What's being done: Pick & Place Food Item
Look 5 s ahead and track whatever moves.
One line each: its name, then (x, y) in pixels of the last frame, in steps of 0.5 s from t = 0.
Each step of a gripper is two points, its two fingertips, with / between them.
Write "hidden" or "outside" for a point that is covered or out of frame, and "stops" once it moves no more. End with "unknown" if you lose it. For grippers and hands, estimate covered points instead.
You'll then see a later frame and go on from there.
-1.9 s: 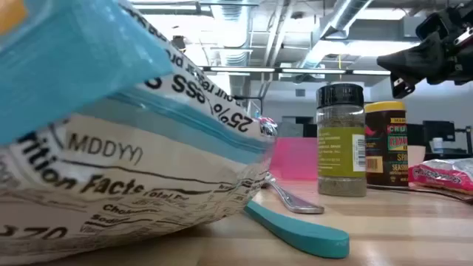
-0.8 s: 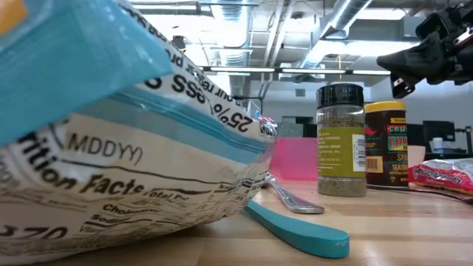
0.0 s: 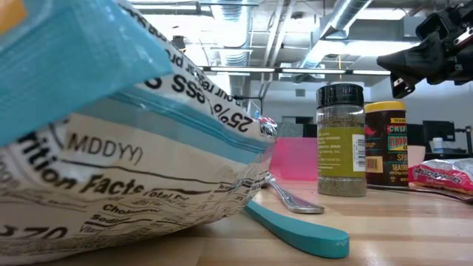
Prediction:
robot's left gripper: (129, 52)/(129, 52) (129, 52)/(129, 52) (129, 52)/(129, 52) (129, 50)/(129, 50) (129, 22)/(129, 22) (129, 13)/(129, 13) (127, 0)/(127, 0) stops
robot's right gripper: (377, 64)/(377, 64) (377, 64)/(377, 64) (377, 64)/(377, 64) (377, 64)/(377, 64) (377, 64)/(377, 64) (376, 61)/(376, 61) (380, 24)/(380, 24) (383, 10)/(383, 10) (379, 61)/(379, 61) (393, 90)/(393, 90) (385, 113)/(387, 113)

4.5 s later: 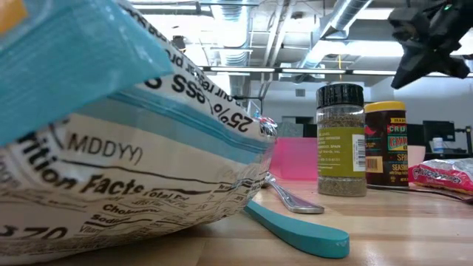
robot's right gripper: (393, 90)/(393, 90) (385, 113)/(387, 113) (379, 123)/(391, 126) (375, 131)/(388, 133) (376, 132)/(389, 134) (374, 133)/(391, 136) (371, 138)/(388, 141) (376, 152)/(393, 152) (378, 152)/(391, 152) stops

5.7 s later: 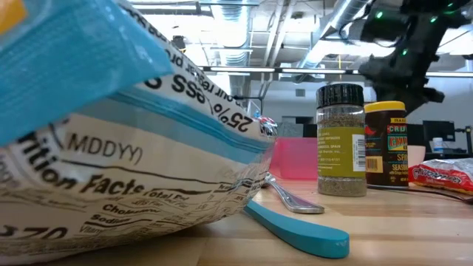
dark green box: hidden (357, 73) (301, 39) (265, 47) (257, 41) (256, 34) (246, 27) (231, 24) (222, 23) (215, 23) (207, 24)
robot's left gripper: outside outside (135, 9)/(135, 9) (147, 19)/(147, 19) (156, 30)/(156, 30) (180, 36)/(180, 30) (187, 41)/(181, 20) (201, 37)/(194, 12) (201, 36)/(192, 9) (202, 37)/(196, 13) (201, 34)/(197, 17)
robot's right gripper: (378, 124)/(387, 127) (351, 57)/(355, 67) (301, 27)/(303, 38) (268, 36)/(271, 46) (261, 32)/(263, 42) (261, 26)/(262, 36) (261, 14)/(261, 25) (244, 11)/(245, 23) (217, 8)/(218, 20) (211, 8)/(213, 20) (211, 9)/(213, 21)

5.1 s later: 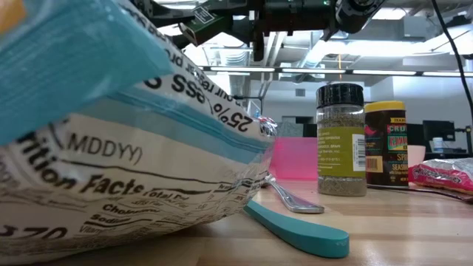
dark green box: (205, 24) (205, 32) (204, 39) (204, 46) hidden hidden hidden hidden hidden hidden hidden
robot's left gripper: (201, 34)/(197, 17) (201, 33)/(197, 18) (201, 34)/(198, 19) (200, 51)/(199, 38) (179, 77)/(182, 68) (152, 92)/(158, 88) (141, 111)/(146, 110) (154, 100)/(157, 97) (168, 28)/(165, 20) outside outside
robot's right gripper: (211, 8)/(213, 22) (212, 3)/(214, 21) outside/(229, 18) outside/(269, 11) (287, 27)/(294, 35) (288, 40)/(295, 47) (288, 39)/(295, 47) (288, 39)/(295, 47) (292, 47)/(299, 55) (299, 46)/(304, 56) (360, 71)/(365, 81)

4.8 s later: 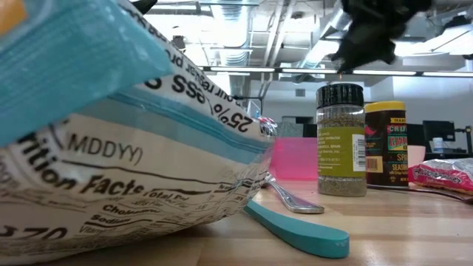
robot's left gripper: outside outside (153, 77)/(153, 69) (108, 110)/(112, 102) (57, 131)/(63, 127) (75, 120)/(78, 114) (59, 123)/(56, 119) (37, 117)/(30, 113) (24, 135)/(12, 134) (41, 137)/(32, 136) (56, 120)/(60, 115)
robot's right gripper: (332, 63)/(337, 73) (409, 80)/(415, 90) (408, 85)/(416, 92) (393, 80)/(401, 86) (390, 78)/(399, 84) (388, 76)/(397, 83) stops

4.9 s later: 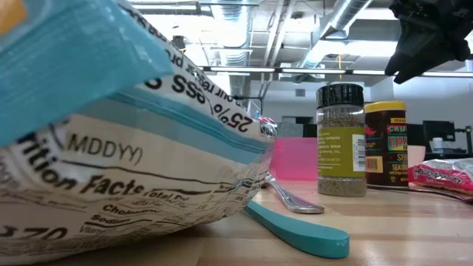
robot's left gripper: (48, 128)/(51, 124) (75, 103)/(79, 97) (66, 109)/(70, 98) (20, 137)/(30, 127) (12, 152)/(35, 131) (21, 164)/(47, 139) (30, 170)/(53, 148) (54, 165)/(66, 152) (66, 159)/(68, 157) (78, 138)/(79, 137) (97, 95)/(97, 94)

